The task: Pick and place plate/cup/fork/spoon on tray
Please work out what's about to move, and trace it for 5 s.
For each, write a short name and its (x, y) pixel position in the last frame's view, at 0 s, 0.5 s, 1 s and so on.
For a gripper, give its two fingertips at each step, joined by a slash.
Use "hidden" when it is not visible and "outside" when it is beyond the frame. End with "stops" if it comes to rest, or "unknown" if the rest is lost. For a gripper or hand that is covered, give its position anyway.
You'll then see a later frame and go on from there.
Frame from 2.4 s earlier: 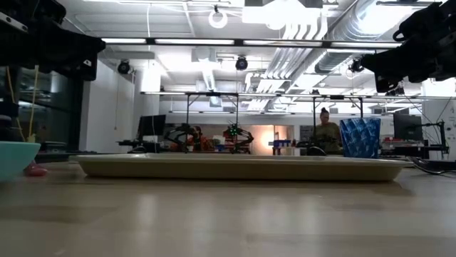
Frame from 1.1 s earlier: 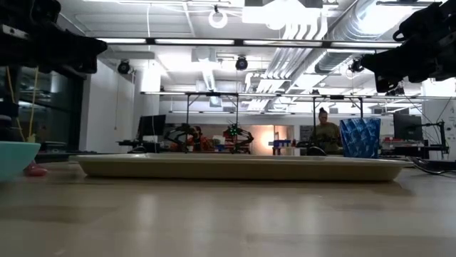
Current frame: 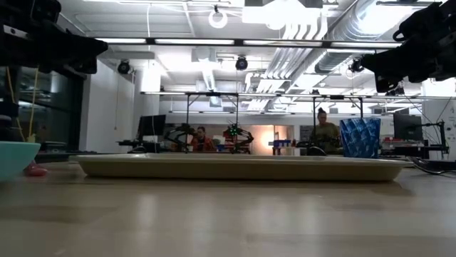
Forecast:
blue patterned cup: (361, 141) (361, 141) (361, 141) (361, 141) (361, 141) (361, 141) (361, 141) (361, 141) (366, 141) (336, 119) (303, 120)
robot's right gripper: (361, 64)/(361, 64) (361, 64)/(361, 64) (361, 63)/(361, 63) (360, 20)/(360, 20) (353, 31)/(353, 32) (318, 48)/(323, 56) (338, 97)/(348, 95) (345, 128)/(355, 123) (351, 144)/(358, 138) (338, 115)/(339, 115) (302, 120)/(302, 120)

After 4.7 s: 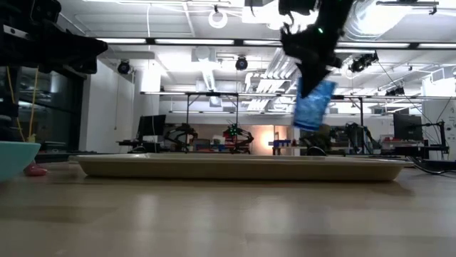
blue patterned cup: (313, 104) (296, 131) (295, 137) (299, 139) stops
robot's right gripper: (301, 98)/(301, 98) (292, 130)/(292, 130) (285, 130)/(285, 130) (291, 133)/(291, 133) (288, 133)/(291, 132) (284, 114)/(292, 113) (320, 93)/(324, 91) (312, 46)/(316, 55) (303, 51)/(306, 60) (295, 36)/(296, 46) (295, 21)/(294, 32)

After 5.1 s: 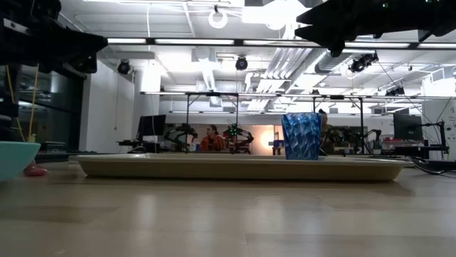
teal plate: (10, 160) (10, 160) (10, 160) (10, 160) (10, 160) (10, 160) (12, 160) (10, 142) (44, 70) (122, 62) (213, 116)
robot's left gripper: (106, 41)/(105, 41) (118, 18)/(113, 13) (109, 22)/outside (45, 91)/outside outside (57, 123)/outside (70, 164)/(17, 175) (27, 171)/(22, 172) (120, 49)/(120, 49) (201, 42)/(201, 42) (203, 102)/(203, 102)
robot's right gripper: (295, 21)/(294, 33) (295, 24)/(295, 35) (296, 32)/(295, 43) (296, 38)/(296, 49) (297, 42)/(297, 53) (298, 49)/(299, 59) (299, 53)/(300, 62) (299, 55)/(300, 64) (299, 55)/(300, 64) (300, 56)/(301, 66) (300, 59)/(302, 68)

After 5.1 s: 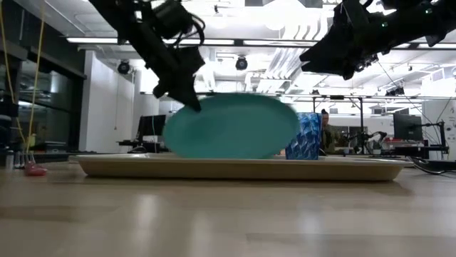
teal plate: (231, 127) (222, 151) (223, 155) stops
pink-handled utensil: (34, 170) (34, 170) (34, 170) (34, 170) (34, 170) (34, 170) (34, 170) (34, 170) (34, 170) (34, 170) (39, 158)
robot's left gripper: (198, 109)/(198, 109) (191, 147)/(191, 147) (188, 148)/(191, 149) (181, 89)/(187, 85) (159, 60)/(159, 46) (84, 97)/(85, 92) (39, 132)/(23, 132) (44, 152)/(21, 156) (49, 161)/(9, 168) (50, 170)/(19, 175) (38, 174)/(35, 174)
robot's right gripper: (300, 60)/(302, 69) (300, 60)/(302, 69) (300, 60)/(302, 69) (300, 60)/(302, 69) (300, 54)/(303, 65) (302, 62)/(306, 72) (304, 65)/(307, 74) (305, 68)/(309, 77) (306, 69)/(310, 78) (307, 71)/(310, 79) (308, 73)/(311, 81)

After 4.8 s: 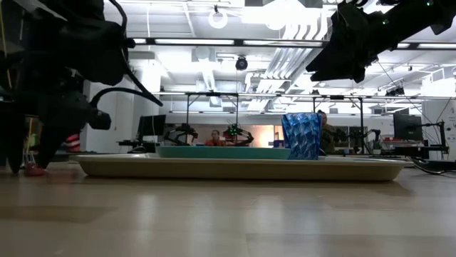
pink-handled utensil: (34, 170) (45, 140) (61, 118) (92, 119) (130, 137) (145, 148) hidden hidden hidden hidden hidden
robot's left gripper: (42, 174)/(22, 176) (47, 156)/(47, 156) (54, 117)/(53, 117) (98, 111)/(98, 111) (134, 140)/(134, 140) (146, 156)/(146, 156) (148, 164)/(145, 164) (137, 164)/(132, 163) (137, 164)/(132, 164) (139, 164)/(130, 164) (141, 160)/(122, 160)

